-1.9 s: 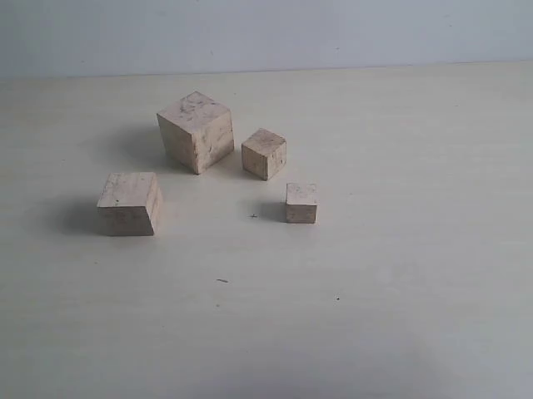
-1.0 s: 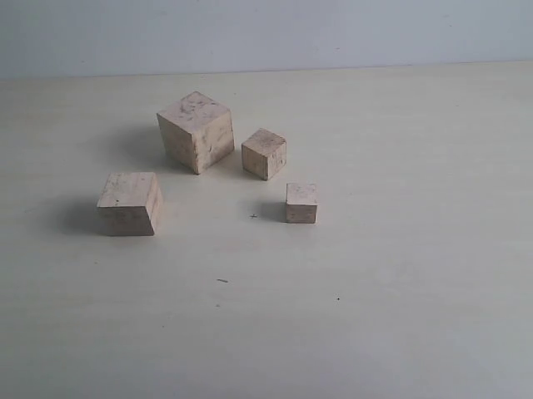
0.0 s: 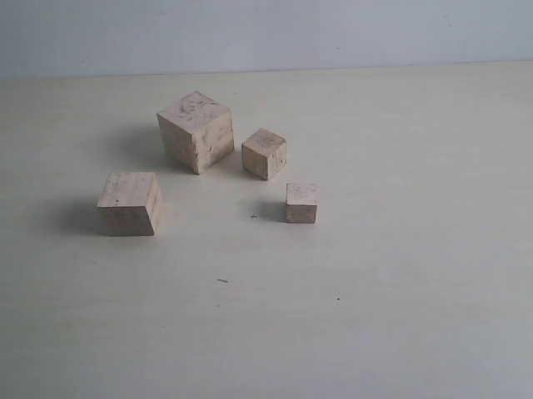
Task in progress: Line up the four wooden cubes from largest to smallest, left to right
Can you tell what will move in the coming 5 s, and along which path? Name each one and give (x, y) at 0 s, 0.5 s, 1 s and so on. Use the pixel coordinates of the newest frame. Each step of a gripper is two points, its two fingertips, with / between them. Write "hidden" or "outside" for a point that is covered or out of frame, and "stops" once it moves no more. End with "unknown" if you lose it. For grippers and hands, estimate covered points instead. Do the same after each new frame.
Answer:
largest wooden cube: (196, 132) (196, 132) (196, 132) (196, 132) (196, 132) (196, 132) (196, 132) (187, 133) (198, 150) (189, 187) (184, 190)
robot's right gripper: outside outside (249, 118)/(252, 116) (166, 111)/(220, 71) (159, 99)/(211, 60) (161, 117)/(210, 80) (172, 136)/(218, 101) (156, 126)/(192, 95) (197, 166)/(198, 119) (184, 200)/(186, 155) (178, 206)/(185, 163)

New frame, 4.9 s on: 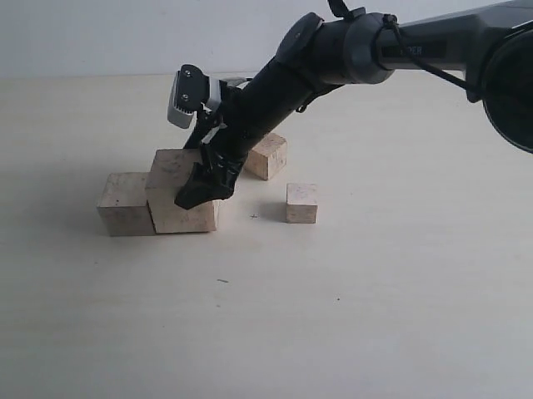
second-largest wooden cube: (130, 204) (130, 204) (130, 204) (130, 204) (130, 204) (130, 204) (130, 204) (130, 204) (127, 199) (132, 162) (194, 83)
robot's right gripper: (179, 206)/(186, 162) (182, 202)/(189, 158) (183, 201)/(189, 158) (173, 186)/(181, 131) (97, 154)/(116, 94) (71, 134)/(108, 79) (73, 148)/(104, 89) (89, 212)/(112, 157) (98, 227)/(120, 173) (73, 163)/(92, 119) (168, 83)/(174, 33)

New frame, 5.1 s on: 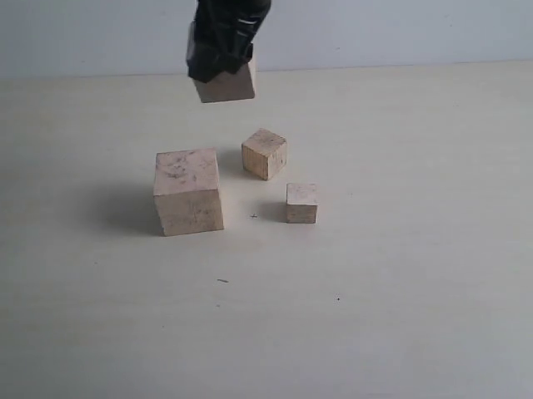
largest wooden cube: (188, 191) (188, 191) (188, 191) (182, 191) (175, 191) (172, 191) stops
second-largest wooden cube: (222, 71) (237, 130) (245, 178) (238, 194) (232, 194) (229, 193) (227, 193) (227, 198) stops
robot's right gripper: (197, 75)/(204, 30) (238, 161)/(239, 125) (228, 195)/(229, 160) (217, 205)/(220, 172) (211, 204)/(215, 172) (206, 201)/(212, 170) (210, 202)/(216, 170) (203, 209)/(210, 175) (223, 160)/(234, 124) (245, 120)/(274, 92) (247, 141)/(273, 113)

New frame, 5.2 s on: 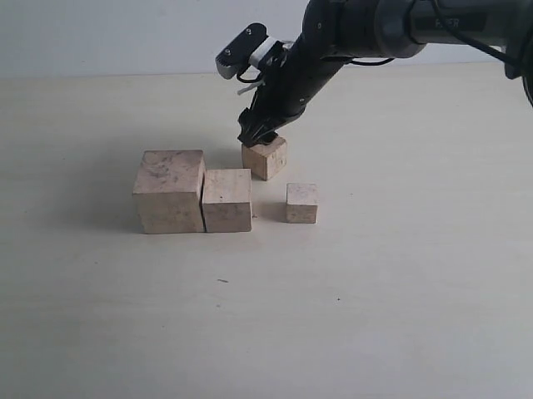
second-smallest wooden cube: (264, 154) (263, 154) (264, 154) (268, 157) (296, 181) (286, 193) (270, 199) (266, 200) (264, 203) (265, 205) (265, 200)
smallest wooden cube: (301, 203) (301, 203) (301, 203) (301, 203) (309, 219) (311, 231) (311, 240) stops
robot's right gripper: (246, 141)/(271, 113) (242, 150)/(269, 123) (242, 157)/(269, 131) (255, 164)/(276, 143) (288, 189)/(305, 165) (282, 216)/(286, 191) (272, 216)/(271, 189) (266, 217)/(266, 191) (264, 219)/(265, 192) (261, 218)/(266, 183) (257, 202)/(265, 167)

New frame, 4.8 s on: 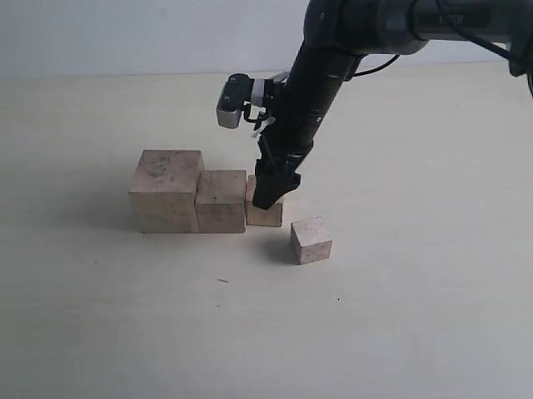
smallest wooden cube: (311, 240) (311, 240) (311, 240) (311, 240) (311, 240) (311, 240) (311, 240) (318, 239) (319, 239) (318, 239) (322, 229)
robot's right gripper: (258, 206)/(265, 171) (258, 168)/(274, 136) (280, 102)/(281, 102) (324, 155)/(324, 154) (318, 222)/(320, 221) (277, 225)/(336, 209) (283, 238)/(338, 223) (294, 233)/(329, 223) (286, 236)/(340, 219) (291, 248)/(343, 230) (299, 232)/(332, 215)

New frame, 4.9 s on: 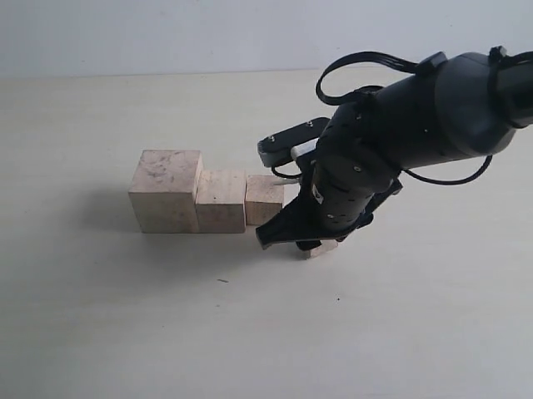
smallest wooden cube: (317, 234) (341, 205) (356, 183) (338, 189) (320, 196) (307, 202) (303, 205) stops
robot's right gripper: (301, 242)/(335, 228) (343, 138)/(374, 115) (347, 202)/(353, 175) (323, 184)/(333, 158) (315, 213)/(320, 187) (304, 219)/(308, 193) (299, 224)/(302, 197) (299, 221)/(302, 194) (299, 224)/(304, 189) (291, 176)/(306, 137) (342, 169)/(351, 160)

